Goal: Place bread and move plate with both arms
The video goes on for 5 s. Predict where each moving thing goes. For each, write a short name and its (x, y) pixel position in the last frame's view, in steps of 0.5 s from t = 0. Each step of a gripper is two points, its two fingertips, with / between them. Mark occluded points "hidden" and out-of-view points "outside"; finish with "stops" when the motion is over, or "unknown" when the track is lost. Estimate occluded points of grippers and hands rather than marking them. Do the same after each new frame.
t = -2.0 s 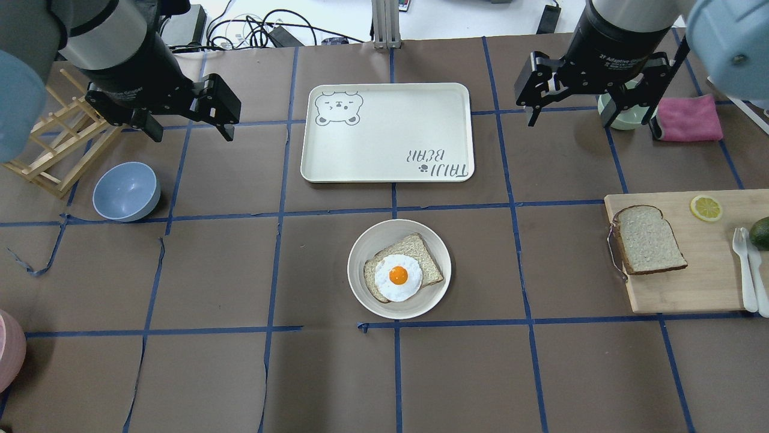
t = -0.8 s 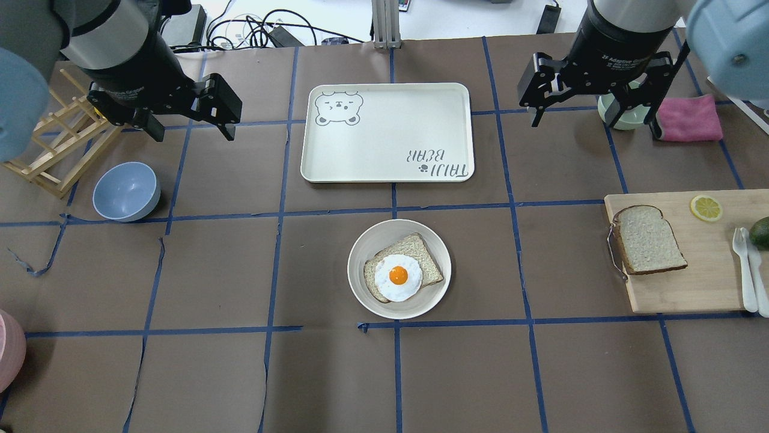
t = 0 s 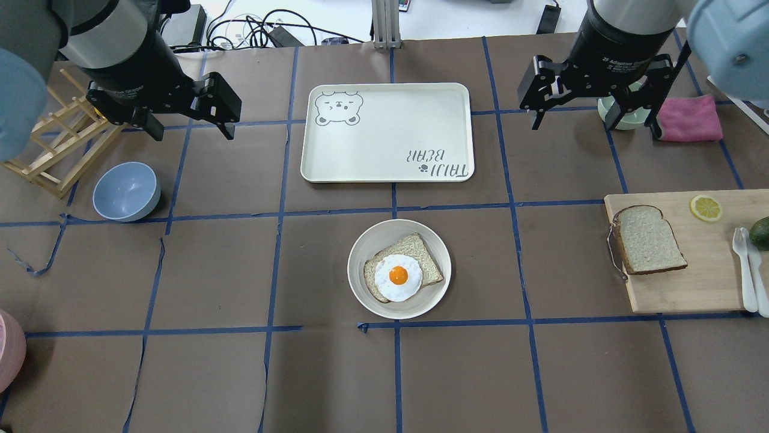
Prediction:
robot's right gripper: (536, 124)/(605, 125) (537, 124)/(606, 125) (537, 127)/(606, 127) (539, 136)/(608, 136) (539, 140)/(608, 141) (540, 148)/(608, 148) (537, 159)/(603, 160) (544, 177)/(605, 179) (580, 198)/(633, 199) (595, 213)/(638, 214) (604, 223)/(636, 225)

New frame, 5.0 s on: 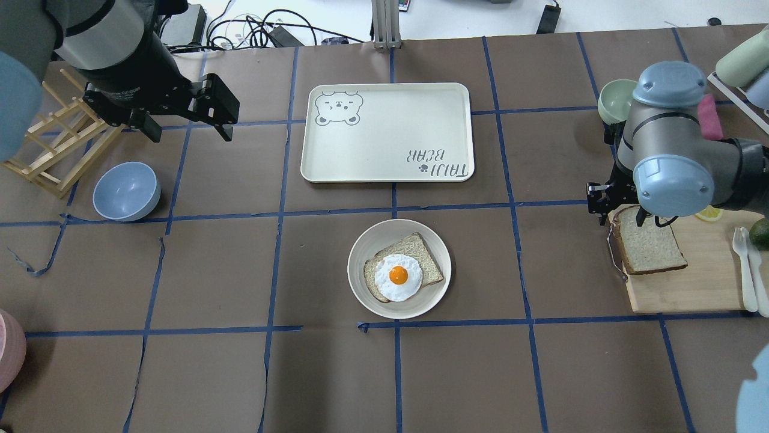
plain bread slice: (649, 239) (649, 239) (649, 239) (651, 239) (657, 235) (650, 213) (570, 208) (466, 230) (423, 247) (404, 260) (403, 262)
robot's right gripper: (604, 224)/(635, 225) (609, 230)/(634, 231) (613, 232)/(633, 232) (623, 232)/(624, 232) (634, 225)/(636, 225) (634, 200)/(636, 200) (558, 184)/(560, 184) (447, 205)/(448, 206) (401, 223)/(402, 223) (390, 238)/(391, 238) (387, 240)/(389, 240)

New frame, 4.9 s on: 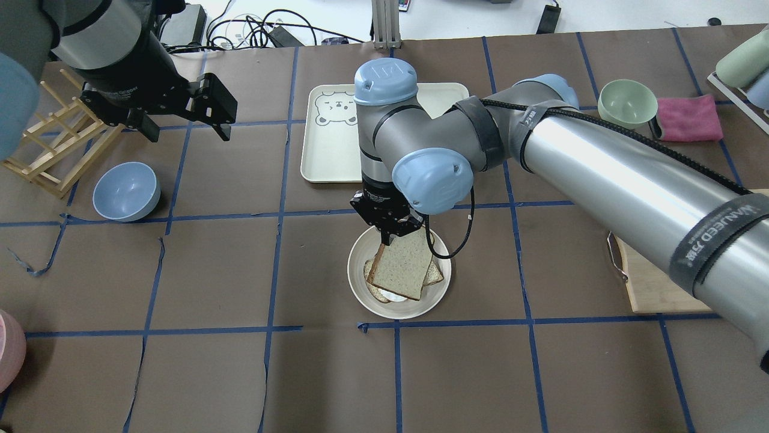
robot's left gripper: (160, 137)/(225, 135) (159, 137)/(225, 135) (160, 137)/(225, 135) (161, 134)/(225, 132) (185, 149)/(244, 146) (249, 196)/(299, 184) (288, 246)/(333, 234) (310, 270)/(353, 259) (324, 275)/(362, 266) (339, 278)/(363, 273) (347, 276)/(357, 274)
robot's right gripper: (388, 240)/(389, 240) (378, 238)/(399, 246) (373, 210)/(419, 224) (416, 168)/(468, 177) (469, 146)/(527, 153) (500, 143)/(562, 140) (487, 145)/(547, 139) (521, 136)/(583, 132) (537, 131)/(603, 128) stops

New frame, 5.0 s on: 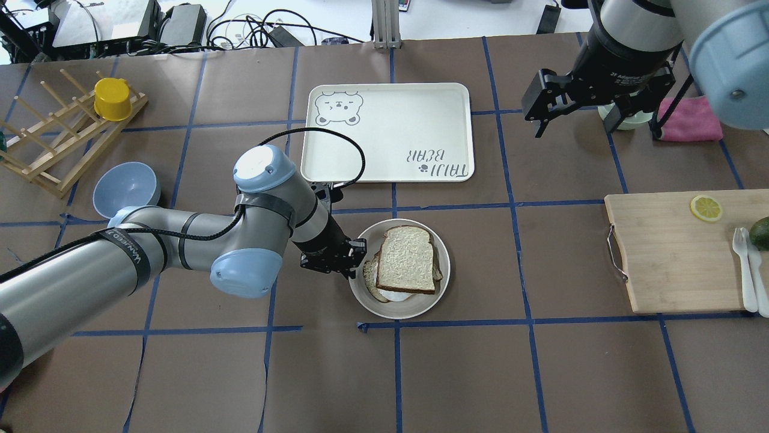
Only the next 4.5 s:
plain bread slice: (406, 260) (401, 247) (397, 207) (391, 151) (387, 113) stops
round white plate: (399, 268) (391, 255) (388, 217) (383, 162) (380, 123) (383, 128) stops
bread slice with fried egg: (401, 269) (394, 257) (390, 218) (385, 164) (383, 126) stops
robot's left gripper: (347, 276)/(356, 274) (344, 264)/(346, 264) (340, 236)/(342, 236) (336, 173)/(338, 172) (334, 135)/(336, 134) (339, 139)/(340, 138) (341, 139)/(342, 138) (319, 125)/(347, 111) (285, 126)/(332, 109) (250, 144)/(307, 137)

